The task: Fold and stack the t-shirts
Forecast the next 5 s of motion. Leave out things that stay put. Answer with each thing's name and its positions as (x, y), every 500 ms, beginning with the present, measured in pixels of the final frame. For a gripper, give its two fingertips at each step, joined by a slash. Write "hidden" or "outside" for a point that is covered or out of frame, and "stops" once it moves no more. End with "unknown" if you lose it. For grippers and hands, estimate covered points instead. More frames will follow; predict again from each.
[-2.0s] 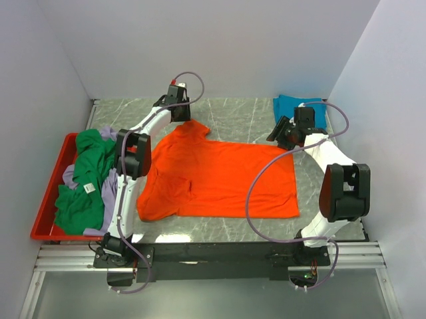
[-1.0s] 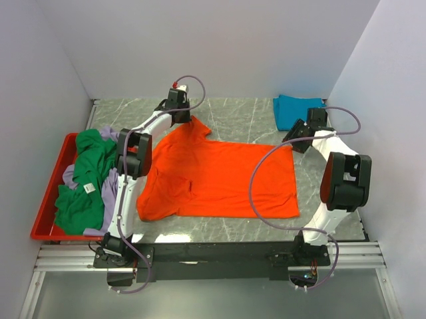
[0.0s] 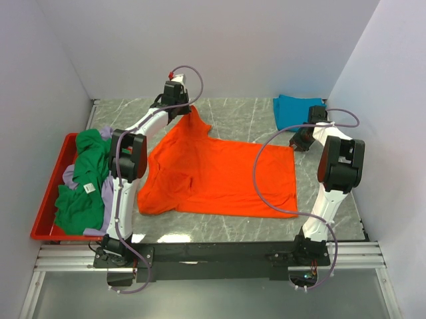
orange t-shirt: (213, 172) (213, 172) (213, 172) (214, 175) (215, 180) (216, 186) stops
robot's left gripper: (190, 109)/(190, 109) (190, 109)/(190, 109) (188, 107)/(188, 107) (183, 117)/(183, 117) (172, 137)/(172, 137) (163, 156)/(163, 156) (159, 164)/(159, 164) (157, 171)/(157, 171) (159, 176)/(159, 176) (160, 185)/(160, 185) (161, 199)/(163, 197)
robot's right gripper: (291, 146)/(295, 149) (293, 148)/(293, 148) (294, 147)/(294, 147) (296, 151)/(296, 151) (299, 157)/(299, 157) (299, 169)/(299, 169) (299, 172)/(299, 172) (302, 179)/(302, 179) (296, 178)/(302, 185) (276, 174)/(283, 179) (234, 167)/(241, 169)

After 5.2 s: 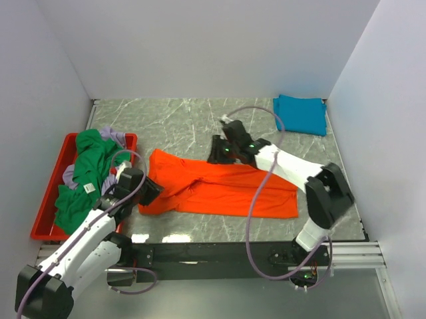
robot's left gripper: (158, 193)/(163, 188) (158, 192)/(164, 187) (157, 194)/(164, 188) (161, 190)/(162, 190) (161, 184)/(161, 184) (164, 186)/(164, 186) (172, 192)/(172, 192) (174, 199)/(174, 199) (169, 201)/(169, 201) (163, 195)/(170, 191) (174, 188)/(178, 187)
robot's right gripper: (209, 161)/(216, 161) (180, 169)/(188, 167) (181, 172)/(188, 169) (182, 176)/(189, 173) (187, 173)/(189, 173) (192, 173)/(193, 173) (196, 178)/(197, 178) (199, 182)/(200, 182) (200, 187)/(206, 186) (202, 181)/(206, 180) (211, 177)/(216, 176)

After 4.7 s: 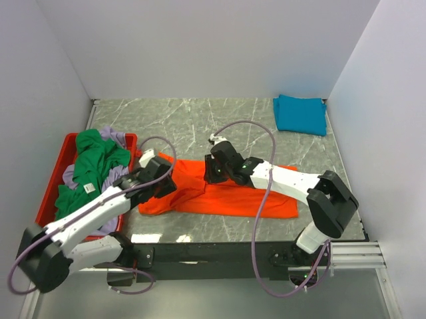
orange t-shirt: (217, 188) (217, 188) (217, 188) (217, 188) (217, 188) (216, 185) (214, 176) (212, 167) (209, 163) (205, 160) (204, 159)
robot's left gripper: (169, 189)/(175, 186) (178, 187)/(181, 186) (181, 198)/(183, 197) (184, 200)/(186, 199) (184, 199)/(185, 199) (180, 200)/(181, 200) (177, 174)/(177, 173) (187, 138)/(188, 138) (184, 132)/(192, 131) (176, 132)/(188, 129) (184, 148)/(190, 146)
robot's right gripper: (205, 178)/(210, 177) (216, 179)/(221, 178) (219, 179)/(224, 178) (222, 179)/(227, 178) (231, 172)/(236, 172) (252, 173)/(257, 174) (251, 179)/(256, 181) (226, 198)/(230, 201) (224, 200)/(227, 203) (225, 204)/(229, 207) (228, 190)/(234, 192)

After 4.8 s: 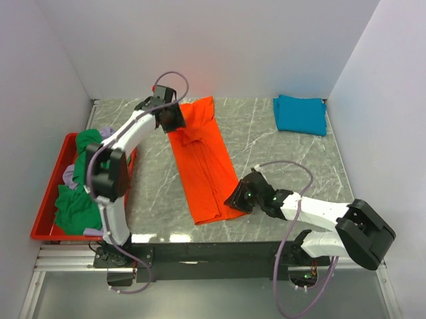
orange t-shirt: (204, 159) (204, 159) (204, 159) (204, 159) (204, 159) (204, 159) (204, 161) (200, 169) (197, 176) stops
robot's left gripper: (177, 130)/(186, 127) (180, 200)/(186, 198) (185, 220)/(195, 217) (194, 226)/(200, 224) (191, 230)/(197, 228) (184, 225)/(193, 221) (193, 219)/(197, 217) (187, 233)/(187, 233) (182, 240)/(182, 240) (179, 242)/(179, 242) (179, 242)/(179, 242)
robot's right gripper: (225, 202)/(230, 205) (244, 187)/(249, 190) (245, 200)/(251, 202) (245, 203)/(250, 205) (241, 204)/(247, 206) (241, 204)/(247, 206) (241, 204)/(247, 206) (236, 212)/(242, 213) (234, 225)/(240, 227) (234, 232)/(241, 233) (235, 242)/(236, 242)

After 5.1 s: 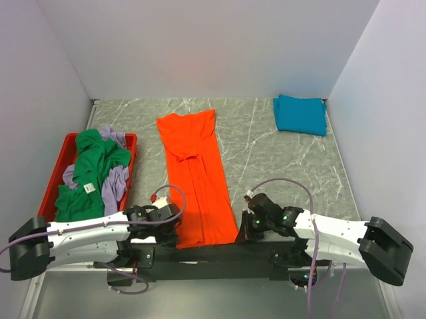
orange t-shirt: (197, 179) (194, 166) (194, 158) (193, 154) stops
robot's left gripper: (178, 242)/(178, 242) (177, 211)/(177, 211) (176, 178)/(176, 178) (173, 163)/(173, 163) (171, 158)/(171, 158) (171, 156)/(171, 156) (161, 152)/(171, 145) (182, 162)/(182, 162) (188, 162)/(188, 162) (180, 151)/(180, 151) (179, 151)/(179, 151)
robot's right gripper: (236, 241)/(236, 241) (228, 210)/(228, 210) (218, 174)/(218, 174) (213, 154)/(213, 154) (213, 149)/(213, 149) (213, 144)/(213, 144) (212, 142)/(219, 143) (210, 154)/(213, 155) (203, 154)/(205, 154) (205, 148)/(208, 149) (208, 148)/(211, 148)

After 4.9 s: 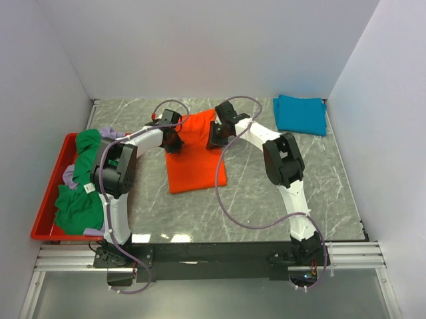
orange t-shirt: (192, 151) (192, 151) (192, 151) (192, 151) (192, 151) (192, 151) (194, 153) (209, 176) (214, 185) stops
robot's left gripper: (179, 151)/(179, 151) (171, 140)/(173, 139) (161, 174)/(168, 169) (168, 189)/(174, 185) (170, 191)/(176, 187) (167, 193)/(174, 189) (180, 190)/(180, 190) (183, 211)/(183, 211) (176, 218)/(183, 216) (174, 183)/(179, 181) (180, 181)/(183, 179)
robot's right gripper: (208, 148)/(211, 149) (217, 145)/(222, 147) (228, 172)/(235, 175) (226, 177)/(232, 180) (222, 178)/(228, 181) (221, 180)/(226, 182) (225, 183)/(225, 183) (239, 216)/(239, 216) (240, 212)/(246, 213) (227, 152)/(234, 153) (202, 140)/(208, 139)

